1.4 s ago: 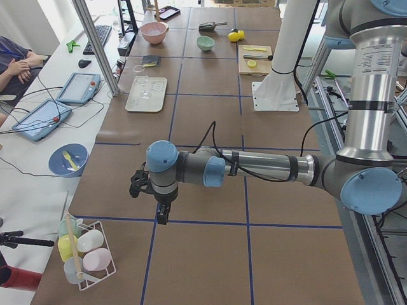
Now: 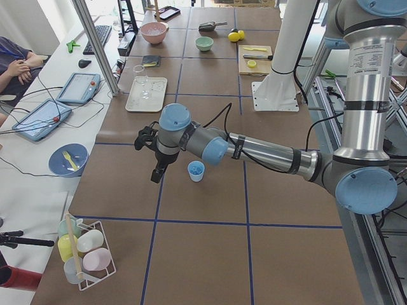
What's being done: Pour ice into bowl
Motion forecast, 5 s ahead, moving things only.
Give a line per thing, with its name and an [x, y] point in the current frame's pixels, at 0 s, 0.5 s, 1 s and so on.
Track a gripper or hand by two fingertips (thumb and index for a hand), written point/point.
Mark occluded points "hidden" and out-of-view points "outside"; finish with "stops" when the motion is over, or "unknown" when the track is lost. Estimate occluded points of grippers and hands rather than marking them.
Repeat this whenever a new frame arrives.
green bowl: [205, 43] [205, 43] [205, 43] [205, 43] [205, 43] [205, 43] [206, 43] [207, 43] [202, 43] [197, 43] [198, 55]
hand on the left: [24, 62]/[30, 67] [28, 64]/[34, 68] [33, 66]/[37, 69] [36, 68]/[40, 70] stops
robot's left gripper: [158, 181]/[168, 163] [184, 166]/[191, 148] [200, 167]/[203, 149] [199, 168]/[202, 150] [198, 168]/[200, 150] [197, 167]/[200, 149] [196, 166]/[199, 148] [195, 165]/[199, 148] [200, 167]/[202, 150] [211, 174]/[211, 157] [211, 180]/[211, 164]
robot's right gripper: [194, 9]/[196, 5] [193, 11]/[195, 8] [197, 18]/[199, 15] [202, 32]/[203, 28] [206, 41]/[207, 35] [208, 43]/[209, 38] [208, 43]/[209, 41] [209, 42]/[209, 41] [206, 39]/[206, 39] [201, 41]/[201, 41] [202, 53]/[203, 53]

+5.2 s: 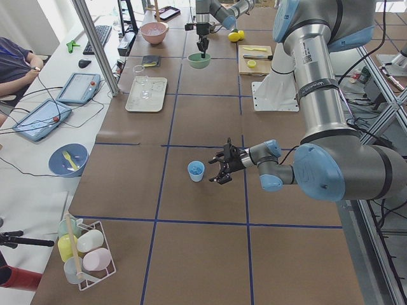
light blue cup: [196, 171] [196, 171] [196, 171] [196, 171] [196, 171] [196, 171] [196, 171] [196, 171] [195, 172] [194, 171] [191, 153]
green bowl: [199, 60] [199, 75] [199, 89] [198, 102] [198, 109] [198, 114] stops
robot's left gripper: [210, 180]/[209, 164] [206, 180]/[206, 165] [204, 179]/[204, 164] [202, 181]/[202, 165] [202, 181]/[202, 166] [202, 181]/[202, 166] [202, 182]/[202, 167] [199, 182]/[199, 166] [196, 181]/[195, 166] [193, 180]/[193, 168] [186, 157]/[187, 147]
robot's right gripper: [204, 59]/[205, 59] [206, 76]/[206, 76] [204, 91]/[204, 91] [205, 99]/[205, 99] [205, 106]/[205, 106] [202, 109]/[204, 106] [200, 109]/[205, 102] [202, 107]/[207, 100] [204, 99]/[209, 91] [202, 92]/[207, 85] [201, 85]/[206, 78]

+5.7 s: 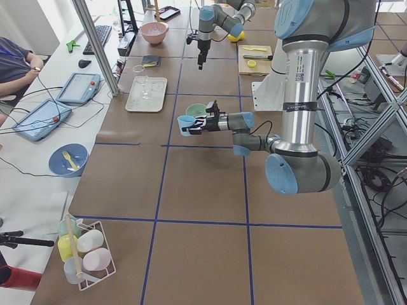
light blue cup: [186, 125] [186, 120] [185, 114] [185, 108] [187, 107] [189, 105] [189, 105] [190, 105] [192, 106] [194, 107] [196, 108]
robot's left gripper: [183, 130]/[187, 124] [182, 122]/[186, 120] [181, 114]/[186, 115] [182, 107]/[186, 112] [185, 101]/[187, 111] [185, 100]/[187, 111] [186, 101]/[187, 113] [186, 100]/[187, 111] [186, 99]/[187, 109] [189, 107]/[191, 114] [192, 108]/[195, 110]

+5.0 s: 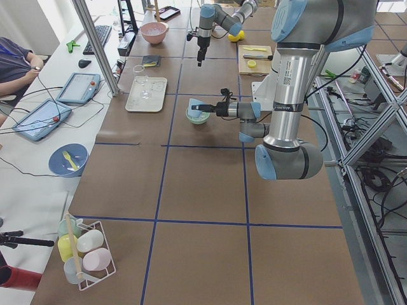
light blue cup: [196, 108] [197, 108] [198, 109] [199, 119] [200, 141] [201, 155] [200, 161] [200, 163] [200, 165] [200, 167] [201, 169]
robot's left gripper: [192, 108]/[195, 110] [193, 109]/[197, 106] [194, 110]/[198, 102] [195, 121]/[198, 114] [196, 149]/[200, 141] [196, 162]/[200, 152] [197, 167]/[200, 157] [196, 169]/[199, 159] [196, 171]/[199, 161] stops
robot's right gripper: [201, 68]/[204, 62] [201, 68]/[204, 62] [201, 68]/[204, 62] [201, 68]/[205, 62] [202, 68]/[205, 62] [202, 68]/[205, 62] [204, 71]/[208, 65] [206, 73]/[209, 68] [205, 77]/[209, 72] [205, 79]/[209, 74] [204, 82]/[208, 76]

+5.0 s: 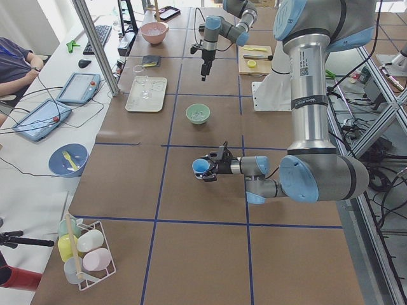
green bowl: [198, 114] [198, 114] [198, 114] [198, 114] [198, 114] [198, 114] [198, 114] [198, 113] [199, 107] [199, 86] [196, 69]
robot's left gripper: [196, 174]/[201, 159] [196, 173]/[200, 158] [194, 170]/[199, 155] [187, 167]/[193, 153] [177, 165]/[185, 152] [168, 171]/[176, 159] [168, 175]/[177, 164] [173, 178]/[183, 165] [175, 184]/[184, 170] [163, 186]/[174, 173] [159, 192]/[170, 176]
robot's right gripper: [204, 82]/[208, 76] [204, 87]/[208, 82] [204, 90]/[208, 84] [202, 97]/[206, 91] [198, 104]/[202, 98] [199, 111]/[203, 104] [201, 113]/[204, 107] [202, 110]/[202, 110] [201, 105]/[201, 105] [201, 84]/[201, 84] [199, 64]/[199, 64]

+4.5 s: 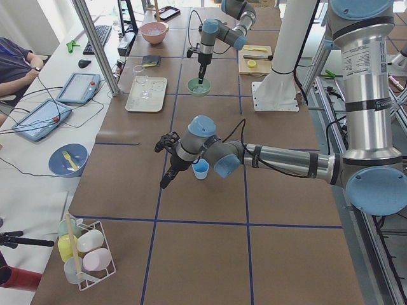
green bowl: [199, 87] [196, 70] [195, 54] [195, 42] [201, 39] [204, 39] stops
robot's left gripper: [163, 187]/[174, 173] [159, 191]/[170, 175] [166, 210]/[176, 191] [173, 216]/[181, 195] [174, 218]/[181, 197] [174, 219]/[182, 198] [173, 219]/[181, 197] [173, 218]/[181, 197] [172, 219]/[180, 197] [173, 220]/[181, 198] [176, 223]/[183, 201]
robot's right gripper: [201, 85]/[201, 85] [199, 65]/[199, 65] [195, 51]/[195, 51] [195, 40]/[195, 40] [202, 39]/[202, 38] [206, 37]/[206, 37] [206, 37]/[206, 34] [203, 26]/[203, 21] [204, 10]/[202, 4] [207, 3]/outside [207, 3]/outside

